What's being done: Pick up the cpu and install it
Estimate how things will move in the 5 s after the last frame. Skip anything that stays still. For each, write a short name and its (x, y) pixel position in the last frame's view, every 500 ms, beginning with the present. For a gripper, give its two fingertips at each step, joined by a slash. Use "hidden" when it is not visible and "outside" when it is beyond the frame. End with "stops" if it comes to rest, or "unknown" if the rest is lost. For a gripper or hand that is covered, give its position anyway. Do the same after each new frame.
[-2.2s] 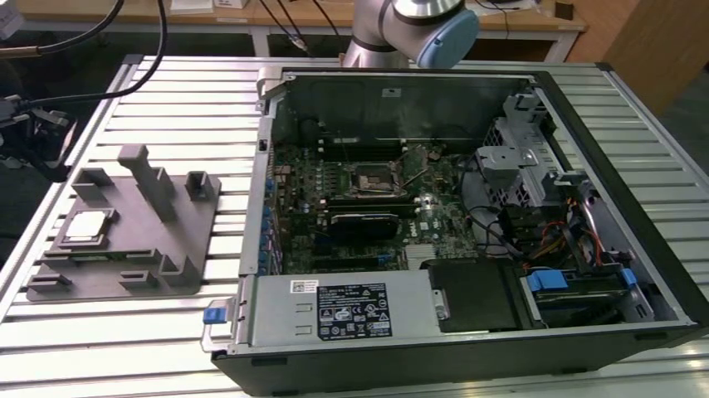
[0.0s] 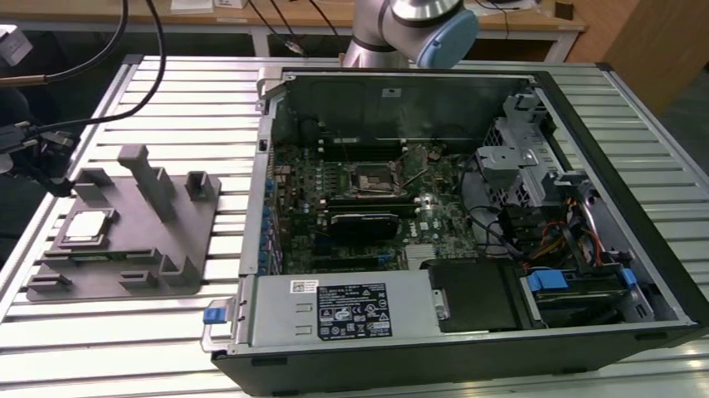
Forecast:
gripper: (63, 193)/(63, 193) (63, 197)/(62, 197) (64, 202)/(64, 202) (67, 206)/(67, 206) (69, 211)/(69, 211) (73, 215)/(72, 215) (76, 218)/(76, 218) (79, 221)/(78, 221) stops

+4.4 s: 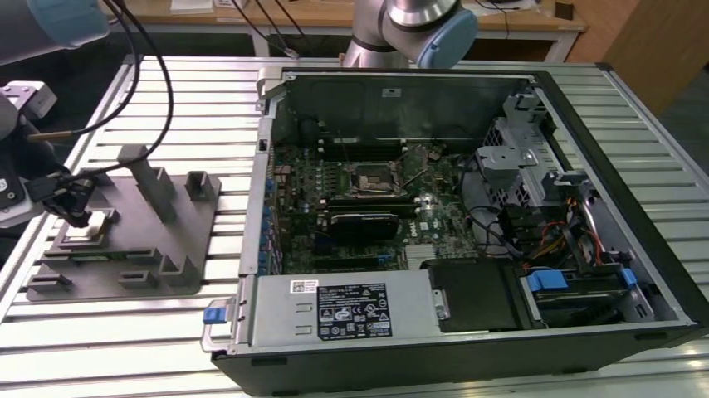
gripper: (82, 224)/(82, 224) (83, 224)/(82, 224) (83, 224)/(82, 224) (90, 224)/(76, 224) (96, 224)/(69, 224) (97, 224)/(66, 223) (99, 225)/(68, 225) stops

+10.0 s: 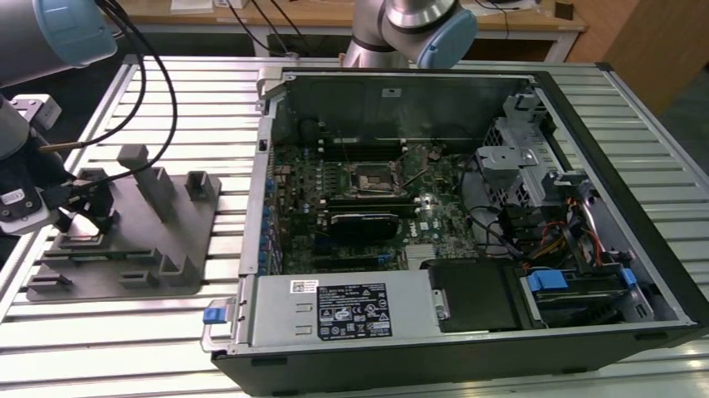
silver square CPU: (86, 227) (86, 227) (86, 226) (84, 226) (79, 221) (74, 216) (68, 210) (63, 205) (57, 199) (51, 193) (43, 186)
gripper: (105, 228)/(69, 229) (103, 228)/(71, 229) (103, 228)/(71, 229) (102, 227)/(71, 228) (99, 224)/(67, 225) (95, 219)/(62, 220) (90, 213)/(56, 214) (84, 207)/(50, 208) (79, 202)/(45, 203) (74, 195)/(38, 196) (67, 188)/(31, 189)

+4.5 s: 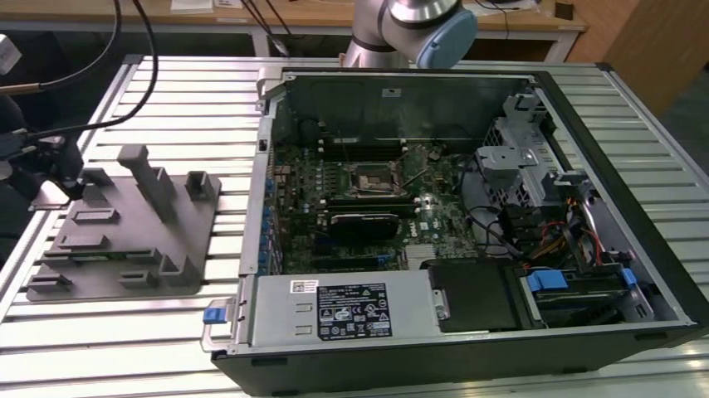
silver square CPU: (51, 193) (43, 186) (35, 178) (27, 170) (19, 163) (10, 153) (4, 144) (1, 137) (0, 130) hidden hidden
gripper: (74, 195)/(38, 196) (67, 188)/(31, 189) (60, 180)/(23, 181) (53, 172)/(15, 173) (46, 164)/(6, 165) (39, 157)/outside (31, 147)/outside (22, 137)/outside (14, 128)/outside (6, 120)/outside (5, 119)/outside

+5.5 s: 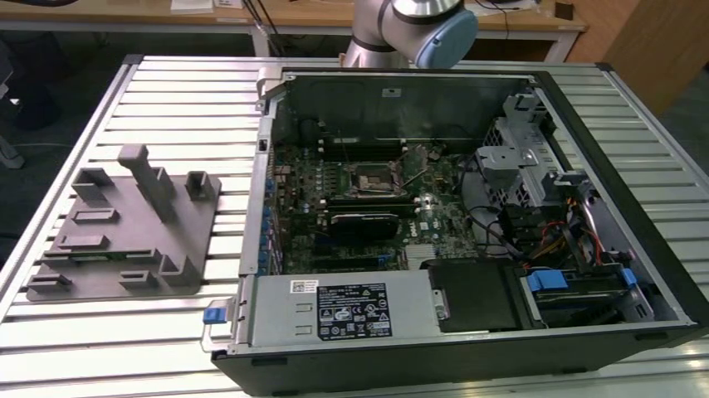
silver square CPU: hidden (0, 118) (0, 117) (1, 116) (7, 115) (17, 115) (30, 115) (41, 115) (50, 115) (58, 115) (67, 115)
gripper: (6, 119)/outside (13, 119)/outside (20, 119)/outside (27, 118)/outside (37, 118)/outside (47, 118)/(2, 119) (62, 118)/(17, 119) (71, 118)/(27, 119) (79, 118)/(35, 119) (88, 118)/(44, 119) (96, 118)/(52, 119)

